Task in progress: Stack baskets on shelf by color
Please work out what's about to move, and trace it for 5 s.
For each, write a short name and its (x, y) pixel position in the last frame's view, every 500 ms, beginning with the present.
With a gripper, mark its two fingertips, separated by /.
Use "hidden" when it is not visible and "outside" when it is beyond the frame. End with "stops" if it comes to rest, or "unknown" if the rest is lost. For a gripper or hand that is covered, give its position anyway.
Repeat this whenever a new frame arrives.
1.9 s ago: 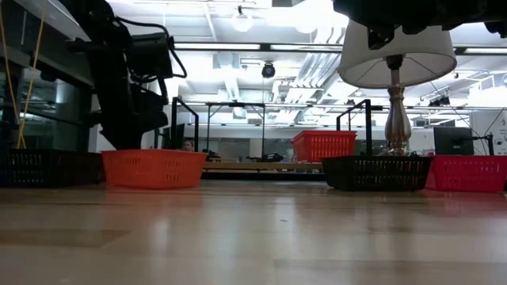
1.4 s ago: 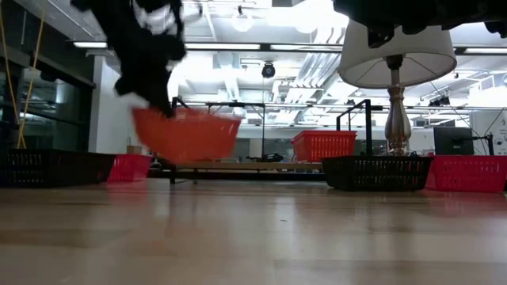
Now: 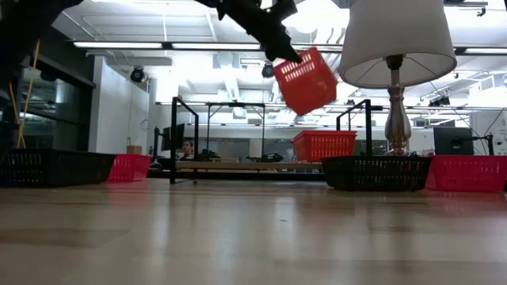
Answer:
orange plastic basket: (306, 81) (316, 101) (313, 102) (305, 100) (299, 103) (296, 105) (301, 126) (304, 143) (304, 143) (304, 143) (316, 143)
orange plastic basket: (324, 146) (322, 146) (316, 146) (310, 146) (306, 146) (303, 146) (304, 147) (304, 147) (304, 147) (304, 147) (316, 147)
robot's left gripper: (300, 61)/(300, 61) (312, 81)/(312, 81) (311, 81)/(311, 81) (308, 77)/(308, 77) (309, 79)/(309, 79) (307, 80)/(307, 81) (308, 79)/(307, 80) (308, 73)/(305, 81) (267, 113)/(267, 113) (262, 140)/(262, 140) (281, 136)/(281, 136)

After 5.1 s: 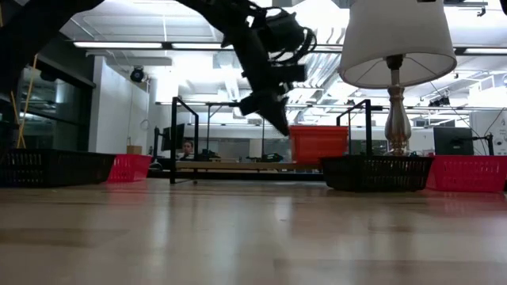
orange plastic basket: (318, 142) (326, 142) (328, 142) stops
orange plastic basket: (318, 147) (326, 147) (328, 146) stops
robot's left gripper: (287, 134)/(287, 134) (295, 114)/(295, 114) (343, 97)/(343, 97) (337, 112)/(337, 112) (333, 140)/(333, 140) (319, 140)/(319, 140) (334, 135)/(334, 135) (286, 133)/(286, 133) (297, 145)/(297, 145) (307, 140)/(307, 140) (308, 100)/(308, 100)

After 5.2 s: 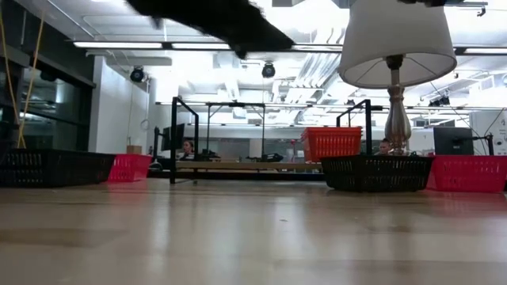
black plastic basket: (376, 173) (376, 173) (376, 173) (376, 173) (376, 173) (376, 173) (369, 173) (331, 144) (285, 109) (275, 127) (271, 140)
robot's left gripper: (294, 46)/(294, 46) outside outside outside outside outside outside outside outside outside outside
robot's right gripper: outside outside outside outside/(344, 2) (319, 92)/(329, 97) (325, 159)/(341, 158) (330, 173)/(340, 171) (318, 135)/(318, 135) (265, 114)/(265, 114) (260, 131)/(260, 131) (267, 137)/(267, 137)

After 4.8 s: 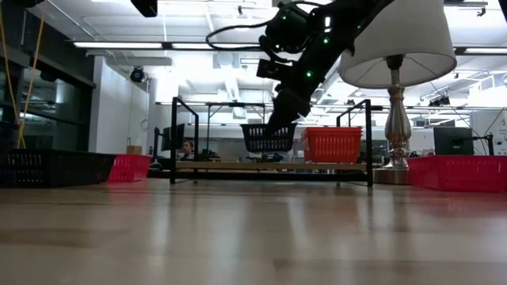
black plastic basket: (269, 138) (273, 142) (273, 144) (274, 148) stops
robot's left gripper: outside outside outside outside outside outside outside (168, 80)/(173, 76) (131, 121)/(133, 110) (59, 114)/(40, 116) (42, 146)/(16, 151)
robot's right gripper: (265, 135)/(265, 135) (270, 139)/(270, 139) (270, 140)/(270, 140) (271, 141)/(271, 139) (277, 94)/(276, 96) (317, 83)/(309, 87) outside/(308, 4) (313, 10)/(306, 20) (313, 12)/(306, 22) (309, 21)/(304, 30) (310, 23)/(304, 32)

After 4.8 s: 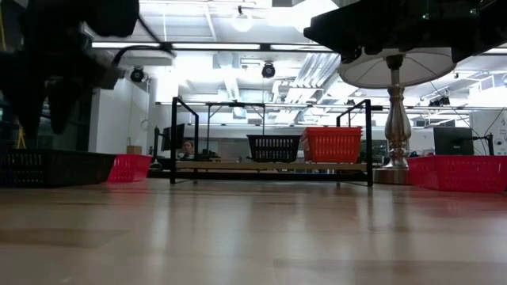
black plastic basket: (52, 168) (52, 168) (61, 156) (125, 99) (228, 41) (253, 83) (263, 106) (265, 117) (267, 126) (267, 138) (267, 146)
robot's left gripper: (57, 135)/(33, 138) (44, 164)/(22, 171) (18, 163)/(16, 163) (110, 63)/(110, 63) (215, 30)/(215, 30) (253, 79)/(253, 79) (266, 104)/(266, 104) (270, 107)/(270, 107) (269, 120)/(269, 121) (265, 111)/(266, 119) (249, 99)/(249, 106)
robot's right gripper: (310, 23)/(304, 32) (310, 23)/(304, 32) (310, 24)/(304, 32) (310, 24)/(304, 33) (313, 11)/(307, 19) outside/(325, 5) outside/(331, 1) outside/(331, 2) outside/(331, 5) outside/(331, 5) (336, 2)/(331, 9)

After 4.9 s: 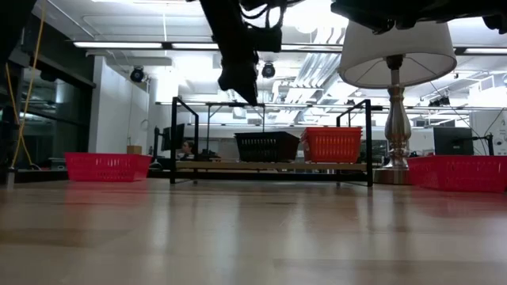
black plastic basket: (267, 149) (267, 149) (270, 149) (276, 149) (284, 149) stops
black plastic basket: (267, 146) (267, 146) (270, 146) (276, 145) (284, 145) stops
black plastic basket: hidden hidden hidden hidden hidden hidden hidden hidden hidden (65, 138) (218, 65)
robot's left gripper: (255, 96)/(255, 105) (226, 128)/(226, 128) (237, 139)/(237, 139) (248, 136)/(248, 136) (242, 118)/(242, 118) (230, 12)/(230, 12) (94, 73)/(92, 71) outside outside (31, 149)/(30, 150) (213, 43)/(213, 43)
robot's right gripper: (336, 1)/(331, 8) (336, 2)/(331, 9) (335, 3)/(331, 10) (335, 3)/(331, 10) (335, 8)/(331, 14) (335, 11)/(331, 18) (336, 13)/(331, 19) (336, 15)/(331, 21) (336, 18)/(332, 25) stops

